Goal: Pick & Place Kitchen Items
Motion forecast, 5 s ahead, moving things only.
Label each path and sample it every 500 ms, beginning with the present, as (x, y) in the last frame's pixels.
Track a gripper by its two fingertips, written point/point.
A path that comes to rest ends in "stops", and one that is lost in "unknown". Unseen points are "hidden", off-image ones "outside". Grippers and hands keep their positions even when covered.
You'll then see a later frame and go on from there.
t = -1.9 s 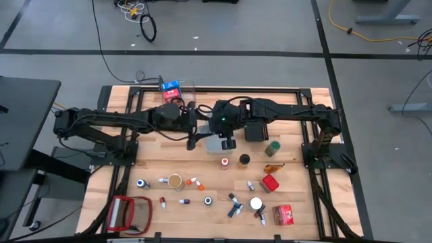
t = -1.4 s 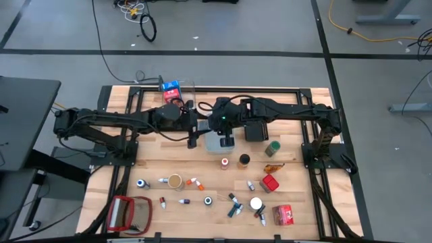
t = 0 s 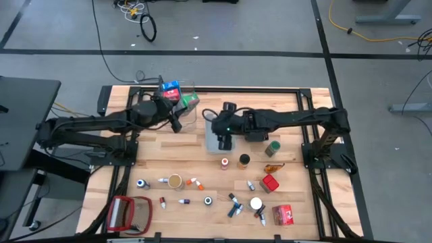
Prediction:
green-topped small box: (188, 103) (188, 106) (189, 109) (190, 111) (193, 112) (194, 114) (196, 114) (198, 116) (197, 116) (181, 107) (173, 103)
robot's left gripper: (183, 102)/(187, 108) (184, 105)/(187, 112) (186, 107)/(188, 114) (186, 108)/(189, 115) (185, 106)/(189, 116) (187, 105)/(191, 116) (192, 106)/(195, 118) (194, 108)/(197, 118) (194, 111)/(196, 117) (177, 102)/(180, 108) (172, 103)/(176, 108)
robot's right gripper: (214, 130)/(216, 118) (201, 111)/(202, 100) (197, 112)/(196, 100) (195, 113)/(195, 105) (198, 114)/(198, 106) (199, 117)/(199, 109) (201, 117)/(201, 109) (202, 118)/(202, 110) (202, 119)/(203, 109) stops

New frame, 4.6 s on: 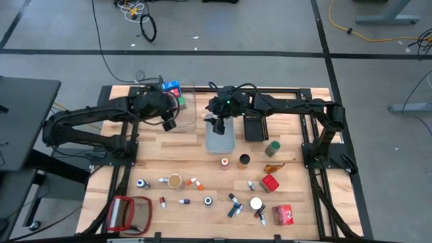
robot's left gripper: (173, 101)/(176, 108) (171, 105)/(175, 110) (172, 106)/(175, 111) (167, 103)/(173, 109) (162, 94)/(169, 102) (174, 95)/(180, 104) (183, 104)/(187, 115) (185, 108)/(188, 118) stops
robot's right gripper: (204, 120)/(206, 109) (204, 120)/(206, 109) (204, 120)/(206, 109) (204, 120)/(206, 109) (204, 120)/(206, 109) (206, 113)/(210, 102) (202, 116)/(204, 105) (227, 144)/(228, 133) (253, 179)/(259, 170) (271, 197)/(281, 192) (281, 224)/(293, 223)

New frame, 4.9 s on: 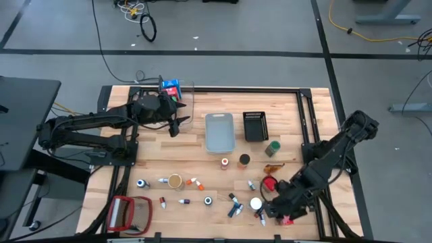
red printed carton: (283, 215) (283, 215) (283, 215) (283, 215) (283, 215) (282, 217) (285, 221) (271, 204) (246, 172) (220, 141) (212, 129)
robot's left gripper: (186, 106)/(190, 117) (186, 106)/(190, 117) (187, 105)/(191, 116) (187, 104)/(191, 115) (187, 104)/(191, 115) (187, 104)/(191, 115) (187, 105)/(191, 116) (187, 105)/(191, 116) (193, 108)/(194, 120) (193, 109)/(195, 121) (203, 112)/(203, 124)
robot's right gripper: (278, 222)/(291, 221) (281, 222)/(293, 220) (282, 221)/(294, 219) (282, 222)/(294, 220) (280, 217)/(293, 215) (277, 214)/(288, 212) (279, 214)/(285, 212) (286, 219)/(291, 216) (260, 173)/(262, 169) (225, 136)/(226, 129) (213, 123)/(212, 117)

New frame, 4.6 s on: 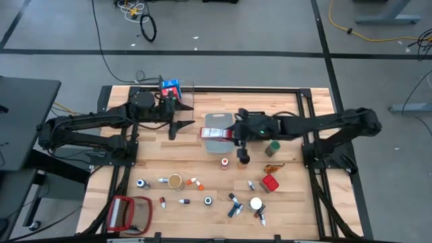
red printed carton: (215, 134) (212, 127) (208, 120) (206, 116) (206, 116) (206, 116) (206, 116) (206, 116) (208, 115) (205, 114) (201, 112)
robot's left gripper: (194, 110)/(195, 122) (206, 111)/(206, 123) (206, 110)/(208, 121) (204, 113)/(206, 120) (205, 113)/(206, 120) (207, 112)/(208, 120) (207, 113)/(208, 120) (207, 113)/(208, 120) (207, 112)/(208, 119) (198, 104)/(199, 112) (198, 107)/(198, 116)
robot's right gripper: (223, 136)/(223, 130) (212, 123)/(211, 116) (209, 121)/(208, 115) (209, 121)/(208, 114) (211, 117)/(211, 110) (211, 119)/(212, 111) (212, 120)/(212, 112) (214, 123)/(214, 113) (226, 125)/(227, 114) (222, 122)/(226, 112) (215, 117)/(218, 106)

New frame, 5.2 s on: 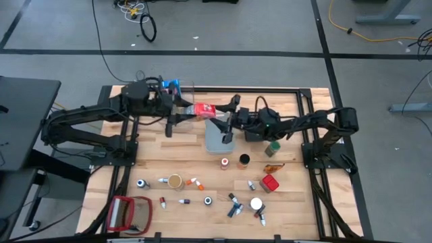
red printed carton: (200, 111) (200, 112) (200, 112) (201, 113) (202, 115) (203, 117) (203, 123) (197, 125) (194, 129) stops
robot's left gripper: (198, 108)/(198, 117) (197, 108)/(197, 117) (197, 108)/(197, 117) (197, 108)/(197, 117) (201, 112)/(200, 121) (199, 114)/(198, 125) (194, 112)/(195, 125) (192, 114)/(192, 128) (191, 118)/(191, 131) stops
robot's right gripper: (208, 117)/(211, 106) (205, 120)/(207, 109) (205, 123)/(207, 109) (200, 122)/(201, 107) (200, 121)/(201, 111) (198, 122)/(199, 113) (200, 125)/(202, 117) (197, 129)/(199, 122) (194, 132)/(194, 125) stops

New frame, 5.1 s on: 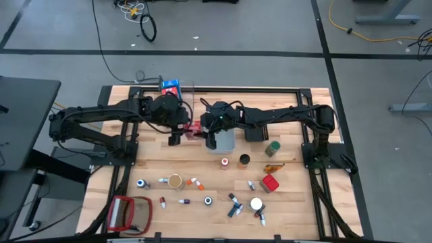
red printed carton: (193, 130) (188, 127) (177, 113) (173, 113) (173, 115) (171, 113) stops
robot's left gripper: (192, 122)/(192, 131) (188, 120)/(188, 128) (177, 108)/(178, 115) (171, 108)/(173, 114) (172, 111)/(174, 116) (170, 110)/(173, 116) (169, 107)/(173, 117) (170, 98)/(174, 108) (175, 95)/(181, 106) (182, 108)/(186, 120) (185, 114)/(189, 125)
robot's right gripper: (194, 136)/(195, 128) (196, 134)/(198, 124) (199, 137)/(201, 127) (199, 137)/(202, 127) (199, 137)/(202, 127) (199, 137)/(202, 127) (199, 137)/(202, 127) (199, 137)/(202, 127) (198, 132)/(201, 121) (198, 136)/(200, 125) (216, 149)/(217, 137)

